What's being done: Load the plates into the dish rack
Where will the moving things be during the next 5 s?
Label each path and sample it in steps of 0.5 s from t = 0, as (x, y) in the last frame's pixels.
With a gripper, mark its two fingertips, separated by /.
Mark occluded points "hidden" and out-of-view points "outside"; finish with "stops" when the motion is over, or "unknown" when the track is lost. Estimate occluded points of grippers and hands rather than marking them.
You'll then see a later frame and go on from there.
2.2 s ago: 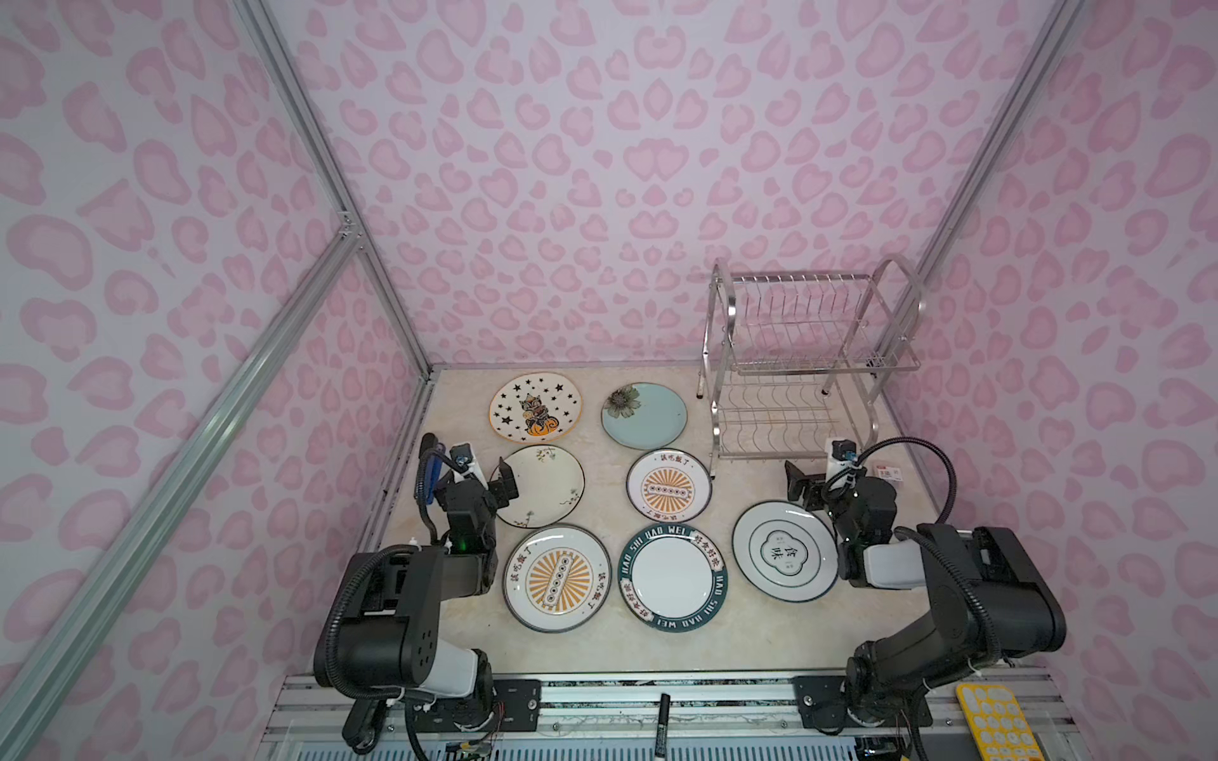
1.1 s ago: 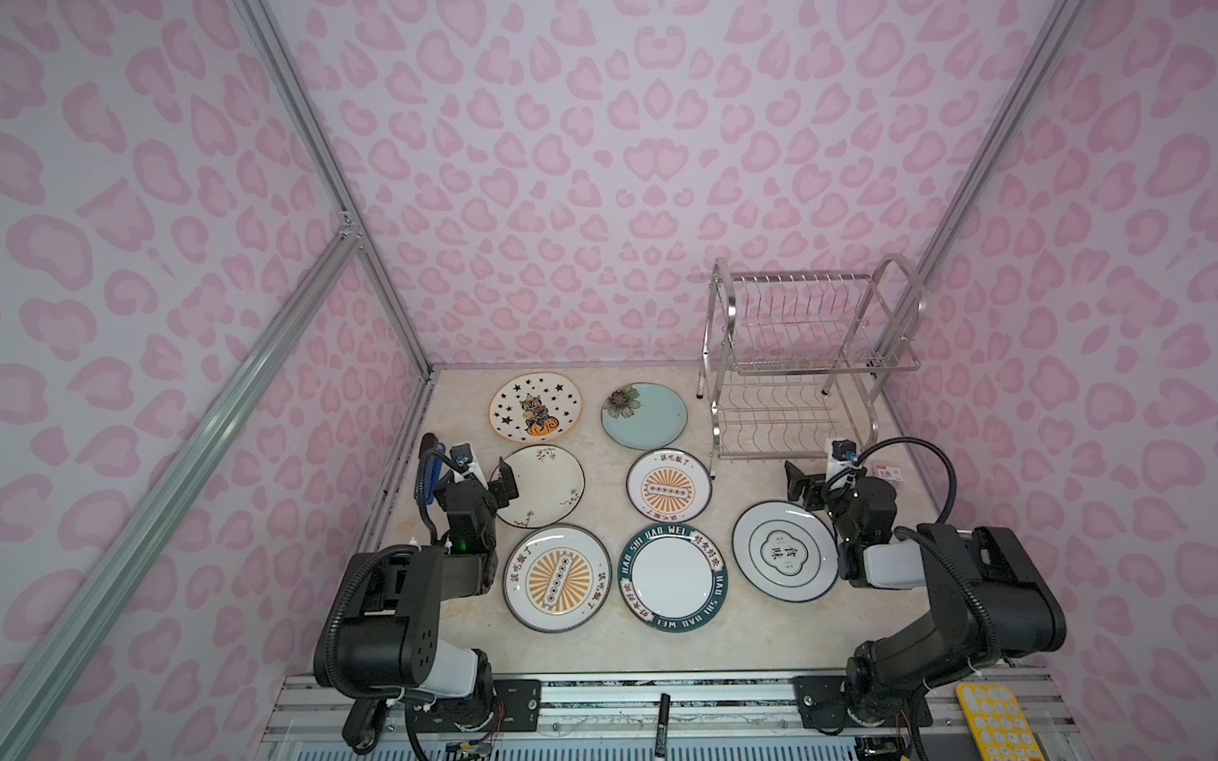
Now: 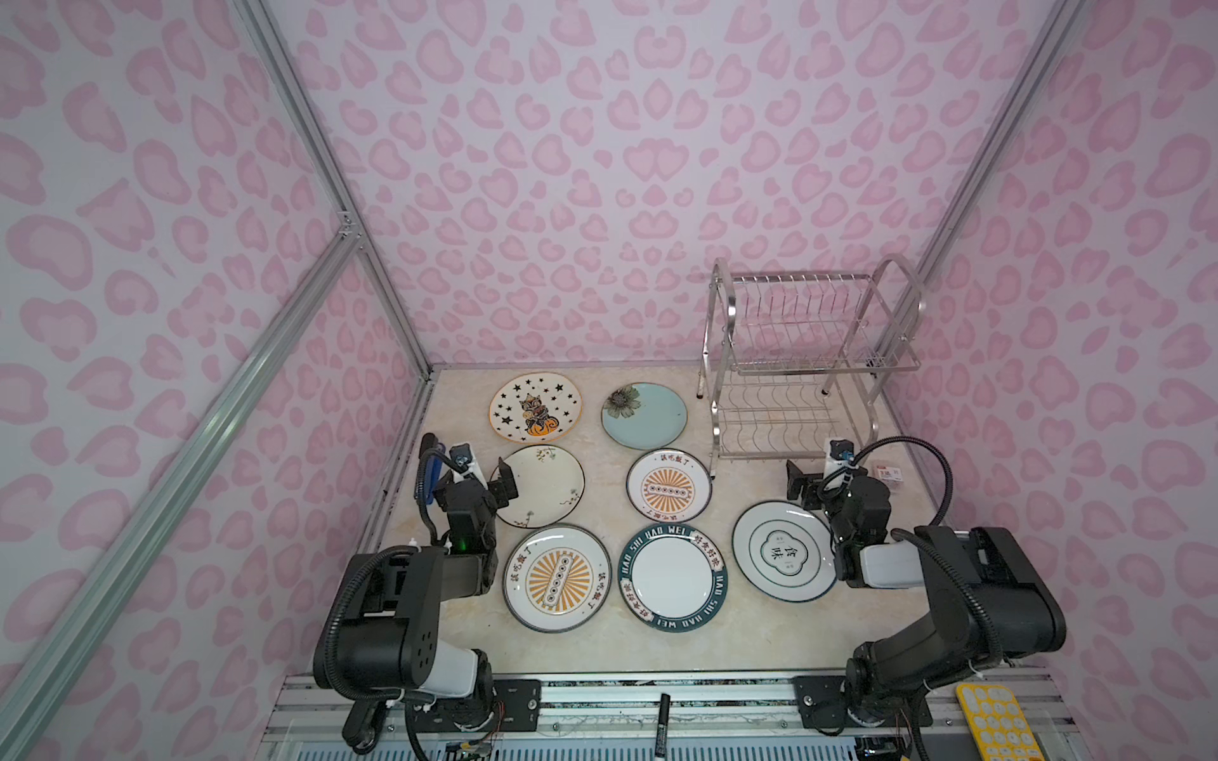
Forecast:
robot's left gripper: (453, 471)/(500, 460) (431, 441)/(480, 423) (448, 443)/(498, 420) (461, 448)/(512, 429) (451, 464)/(502, 442) (451, 474)/(501, 450) (453, 476)/(503, 453) (453, 476)/(502, 453) (449, 479)/(498, 454) stops
robot's right gripper: (789, 463)/(835, 460) (819, 439)/(872, 446) (821, 420)/(864, 425) (677, 443)/(714, 439) (584, 435)/(620, 444) (563, 411)/(589, 432) (558, 419)/(582, 442) (557, 421)/(573, 436) (564, 421)/(573, 431) stops

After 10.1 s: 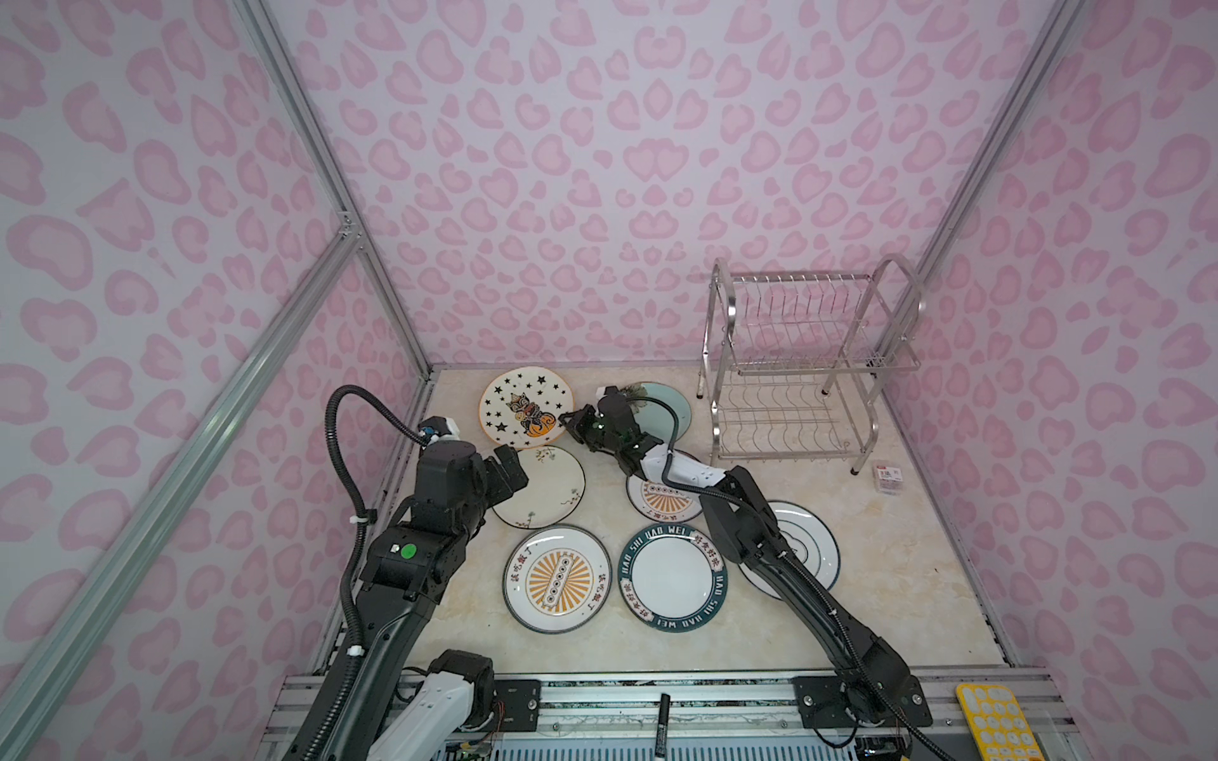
white plate with black stars and cat: (525, 405) (525, 405) (527, 407) (529, 409) (530, 410) (532, 412) (535, 407) (541, 326) (547, 335) (554, 360) (548, 374)
robot's left gripper: (464, 474)/(513, 451) (464, 474)/(513, 451) (464, 474)/(512, 451) (463, 475)/(511, 451) (463, 475)/(511, 451) (462, 476)/(511, 452) (465, 478)/(513, 453) (463, 477)/(510, 453) (469, 460)/(514, 439) (462, 424)/(501, 404) (471, 414)/(495, 397)
robot's right gripper: (558, 417)/(559, 418) (558, 416)/(559, 417) (559, 417)/(560, 418) (561, 414)/(562, 415) (563, 420)/(564, 421) (564, 420)/(565, 421) (570, 414)/(571, 415) (588, 323)/(588, 324) (595, 349)/(595, 350) (603, 369)/(604, 370) (598, 386)/(599, 387)

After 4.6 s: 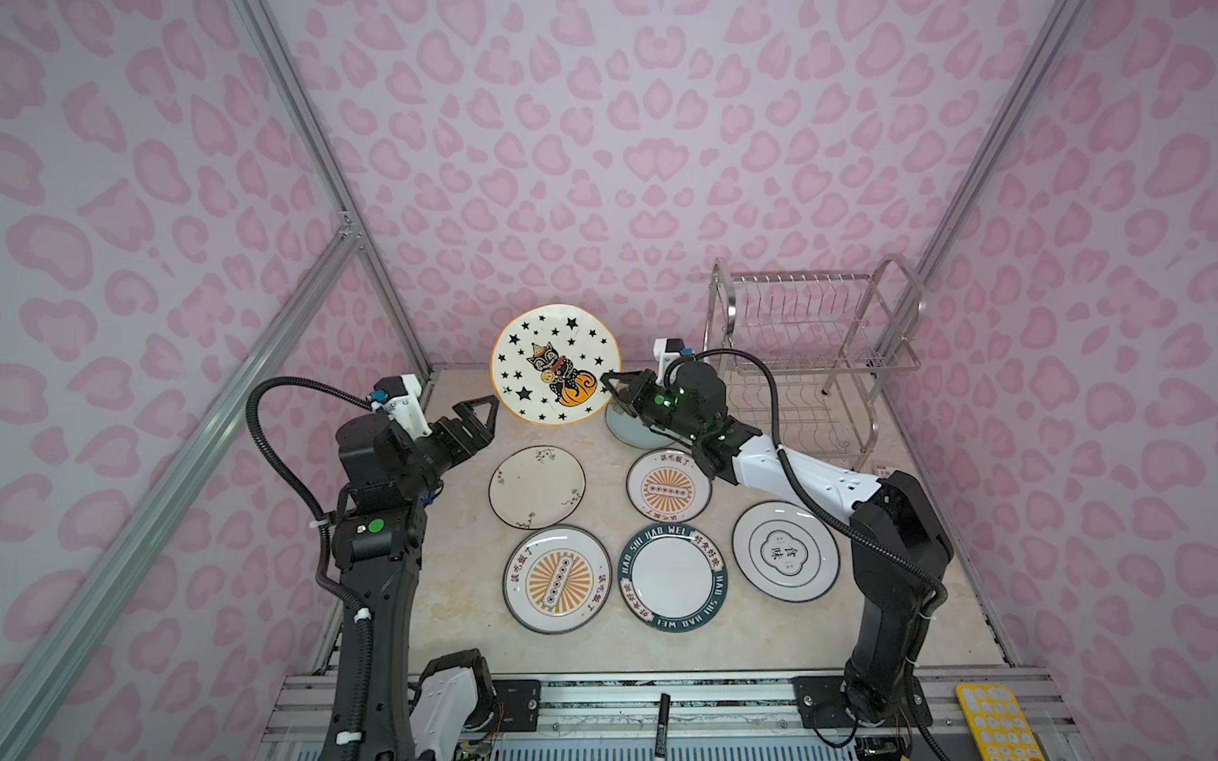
white plate with black stars and cat: (556, 365) (545, 377) (539, 384) (531, 384) (528, 384) (528, 380) (529, 376) (570, 378) (622, 383) (673, 387) (694, 384)
robot's left gripper: (462, 420)/(496, 400) (473, 411)/(495, 397) (479, 410)/(492, 401) (488, 410)/(493, 407) (488, 407)/(490, 406) (490, 413)/(492, 412) (488, 407)/(489, 405) (504, 405)/(504, 404) (561, 405)/(562, 405) (623, 404)/(624, 403) (648, 400)/(649, 399)
robot's right gripper: (603, 375)/(604, 376) (596, 389)/(596, 390) (591, 394)/(591, 395) (583, 391)/(584, 392) (578, 389)/(581, 394) (579, 390)/(586, 398) (584, 404)/(598, 411) (610, 415)/(632, 416) (721, 409)/(739, 410) (737, 416)/(755, 416) (731, 414)/(738, 415)

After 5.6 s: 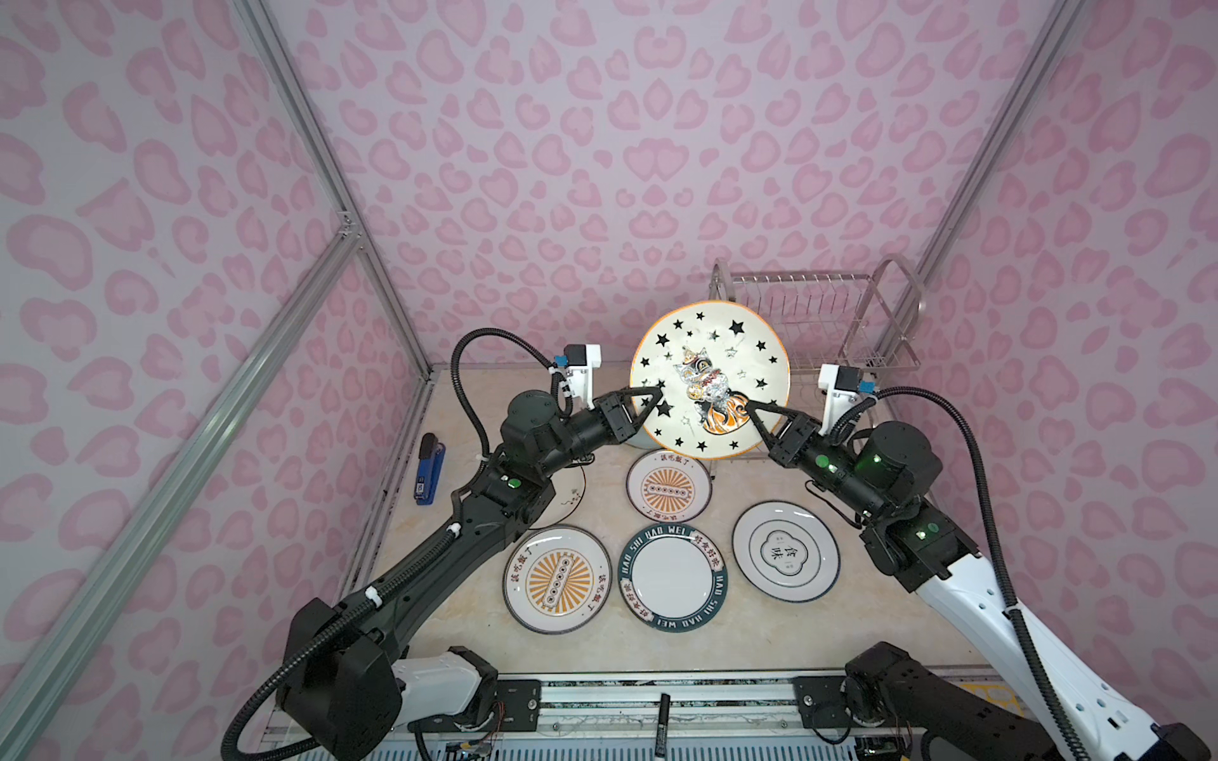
white plate with black stars and cat: (710, 379) (733, 384) (783, 335) (830, 314) (877, 296) (905, 278) (896, 261) (885, 259) (883, 267) (889, 271) (892, 276)
robot's left gripper: (656, 393)/(661, 392) (659, 392)/(668, 390) (661, 392)/(670, 390) (654, 402)/(664, 402) (638, 426)/(648, 426) (640, 438)/(648, 437) stops
robot's right gripper: (750, 403)/(752, 403) (771, 407)/(772, 408) (818, 365)/(819, 366) (907, 302)/(908, 304) (936, 300)/(939, 302) (941, 294)/(944, 296) (940, 268)/(944, 269) (919, 259)/(922, 259) (909, 257)/(913, 257) (919, 257)/(923, 256) (924, 260)/(928, 260)

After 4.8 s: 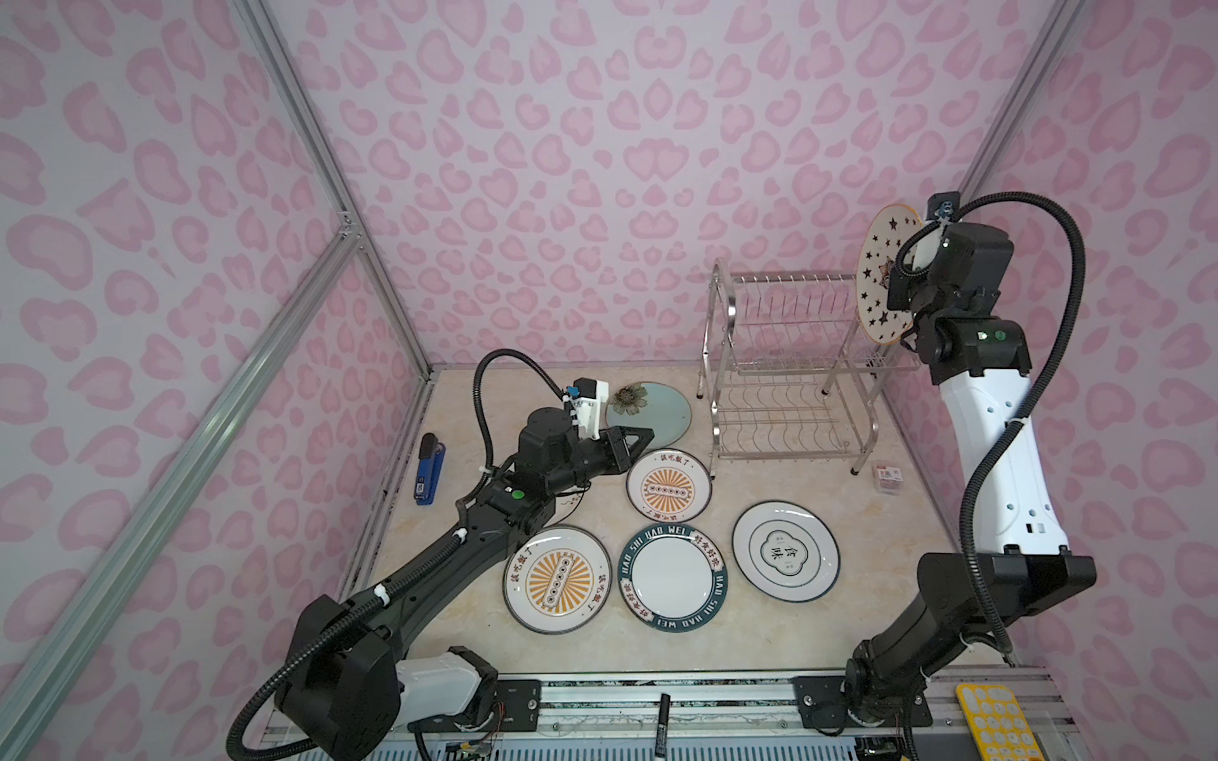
robot's right gripper: (923, 259)/(927, 258) (924, 262)/(928, 262) (913, 268)/(917, 268) (912, 272)/(915, 271) (908, 271)/(912, 270) (898, 270)/(920, 268) (892, 270)/(936, 265) (880, 264)/(947, 258) (897, 257)/(955, 257) (935, 255)/(965, 257) (927, 261)/(943, 263)

